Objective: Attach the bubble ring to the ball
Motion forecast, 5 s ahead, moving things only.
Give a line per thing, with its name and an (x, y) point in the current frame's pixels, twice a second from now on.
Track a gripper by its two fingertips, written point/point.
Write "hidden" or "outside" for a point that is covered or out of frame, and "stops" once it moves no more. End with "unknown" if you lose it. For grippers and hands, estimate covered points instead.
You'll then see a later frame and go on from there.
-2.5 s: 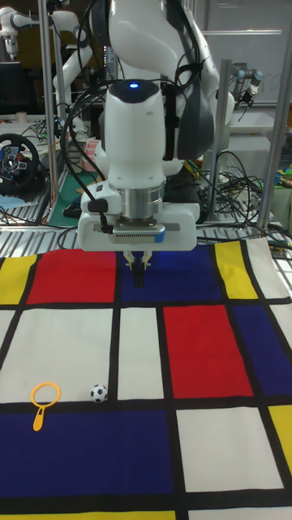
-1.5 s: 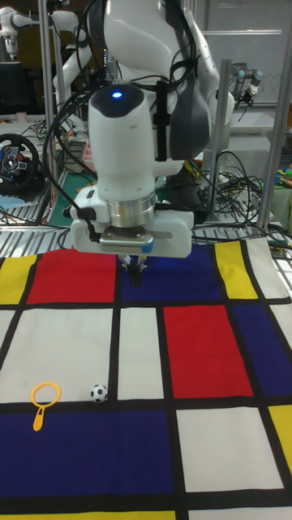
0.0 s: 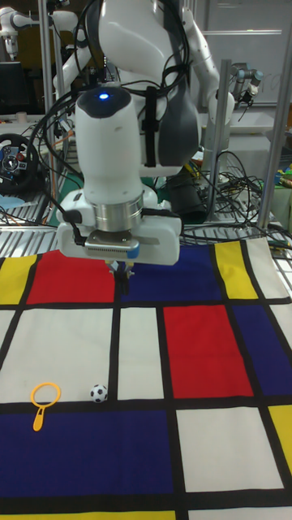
robot gripper: (120, 294)/(126, 295) (121, 294)/(126, 295) (121, 294)/(126, 295) (120, 297)/(125, 298) (117, 302)/(123, 304) (110, 312)/(115, 314) (95, 330)/(100, 332) (86, 339)/(91, 340) (79, 346)/(84, 347) (74, 352)/(79, 353) (67, 359)/(72, 360)

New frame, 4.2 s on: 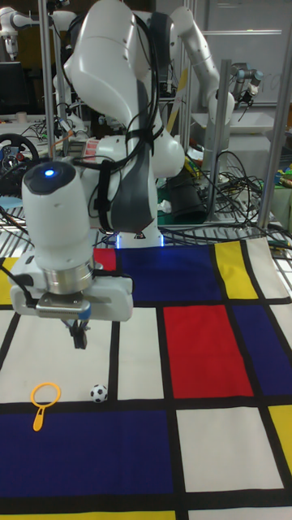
robot gripper: (78, 348)/(83, 349) (71, 355)/(76, 356) (64, 362)/(70, 363) (60, 367)/(65, 368) (58, 370)/(63, 371) (56, 373)/(61, 374) (52, 377)/(58, 378) (43, 389)/(49, 391) (38, 400)/(43, 401) (35, 408)/(41, 409) (34, 414)/(40, 416)

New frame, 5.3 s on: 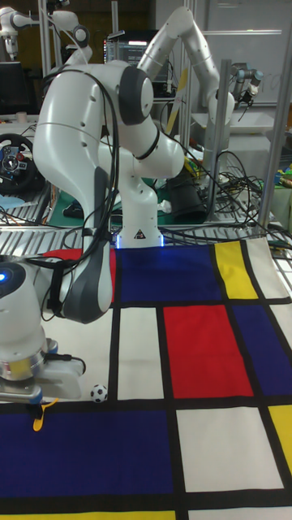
robot gripper: (34, 418)/(39, 419) (29, 418)/(44, 420) (23, 417)/(50, 420) (18, 417)/(55, 421) (17, 418)/(57, 422) (15, 419)/(60, 424) (15, 420)/(61, 425) (15, 420)/(62, 425) (16, 420)/(62, 425) (26, 421)/(52, 424) (30, 422)/(47, 424)

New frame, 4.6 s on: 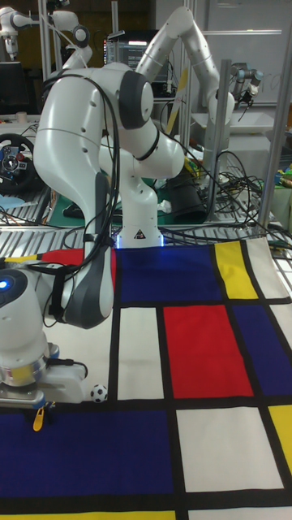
robot gripper: (28, 422)/(50, 424) (31, 422)/(46, 424) (34, 422)/(42, 423) (35, 422)/(41, 423) (33, 422)/(42, 423) (27, 421)/(50, 424) (20, 421)/(58, 425) (16, 421)/(63, 426) (16, 421)/(63, 426) (16, 422)/(63, 427) (23, 423)/(55, 426)

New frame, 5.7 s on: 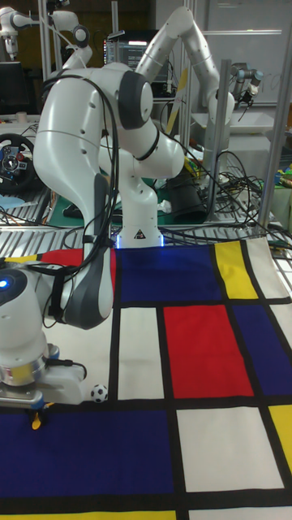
orange bubble ring: (43, 404) (43, 399) (42, 394) (42, 389) (51, 385) (61, 382) (67, 382) (71, 385) (74, 388) (77, 392) (81, 395)
robot gripper: (33, 424)/(43, 425) (33, 419)/(43, 420) (32, 414)/(43, 415) (32, 409)/(42, 410) (40, 403)/(50, 406) (48, 397)/(57, 402) (52, 395)/(62, 402) (53, 396)/(66, 406) (55, 397)/(70, 410) (57, 398)/(74, 413) (58, 399)/(77, 417)

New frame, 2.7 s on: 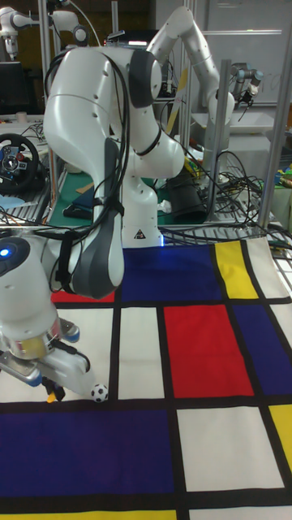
orange bubble ring: (65, 380) (69, 383) (72, 387) (75, 390) (79, 393) (82, 396) (85, 399) (89, 403) (92, 406) stops
robot gripper: (51, 395)/(60, 400) (52, 396)/(64, 404) (54, 396)/(67, 407) (56, 397)/(71, 411) (57, 398)/(75, 414) (59, 399)/(79, 418) (61, 400)/(83, 422) (62, 401)/(87, 425) (64, 402)/(90, 429) (65, 390)/(96, 414) (65, 378)/(101, 399)

